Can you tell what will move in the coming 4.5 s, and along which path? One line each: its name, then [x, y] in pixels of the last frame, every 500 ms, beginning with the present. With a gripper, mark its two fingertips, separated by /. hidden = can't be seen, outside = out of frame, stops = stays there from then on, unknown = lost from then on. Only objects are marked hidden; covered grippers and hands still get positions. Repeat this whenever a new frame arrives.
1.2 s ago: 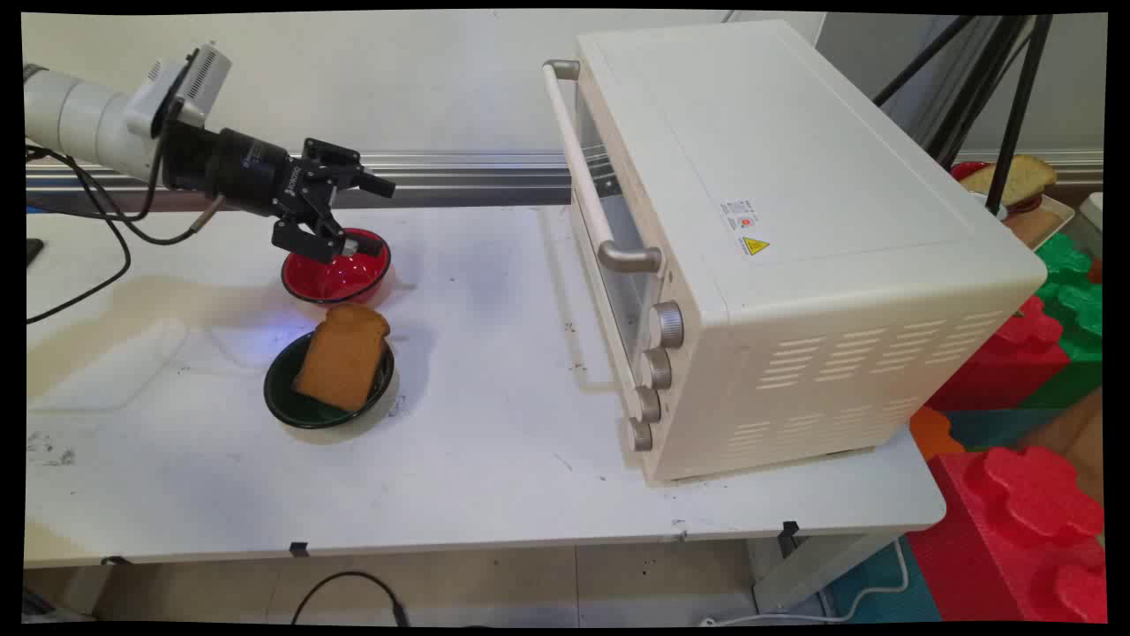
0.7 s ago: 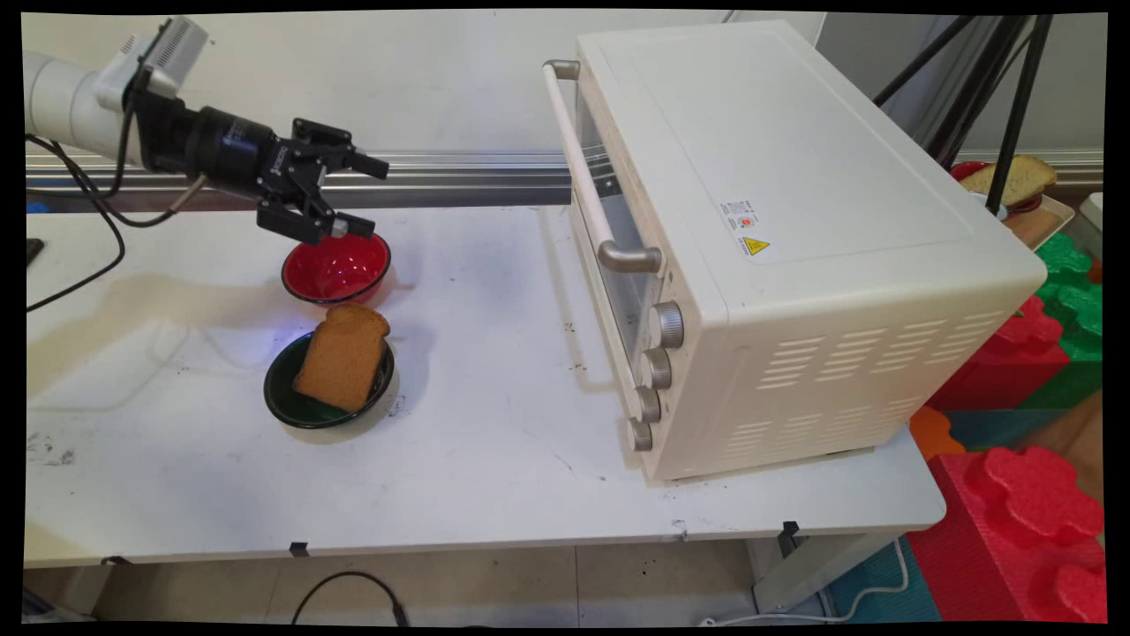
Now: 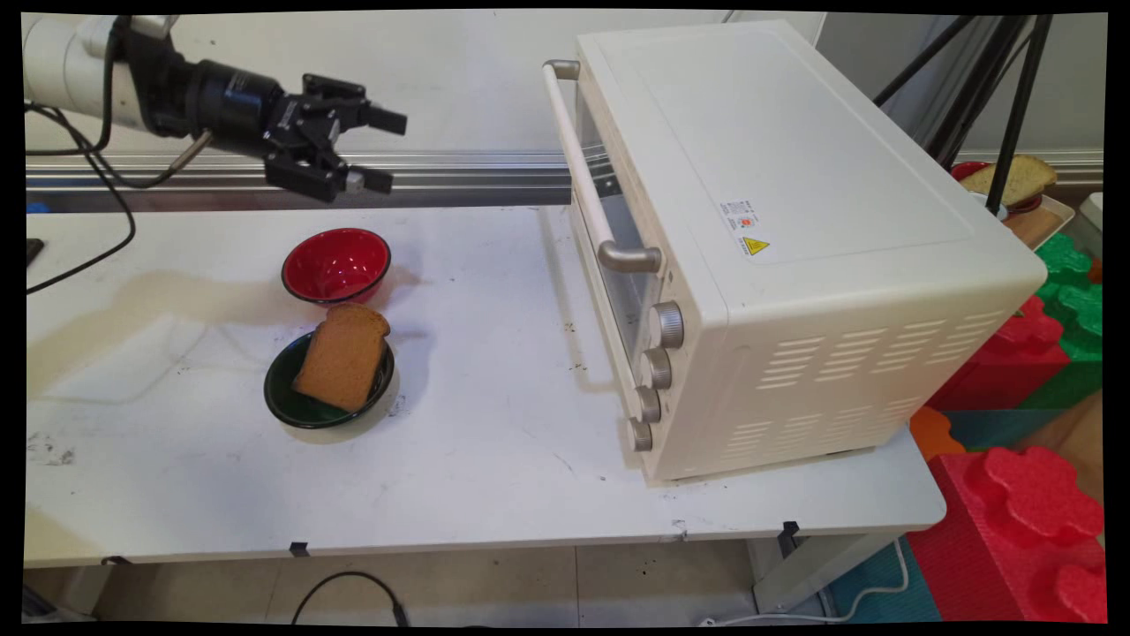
glass oven door with handle: [604, 221] [604, 221] [604, 221] [604, 221] [604, 221] [600, 222] [587, 225] [568, 232] [544, 245] [514, 266]
black robot gripper: [404, 125]/[390, 184] [459, 86]/[450, 142] [512, 88]/[507, 127] [565, 93]/[564, 114] [586, 119]/[586, 125] [589, 136]/[589, 141] [573, 150]/[573, 156] [540, 168]/[539, 174] [504, 193]/[501, 200] [461, 228]/[457, 235]

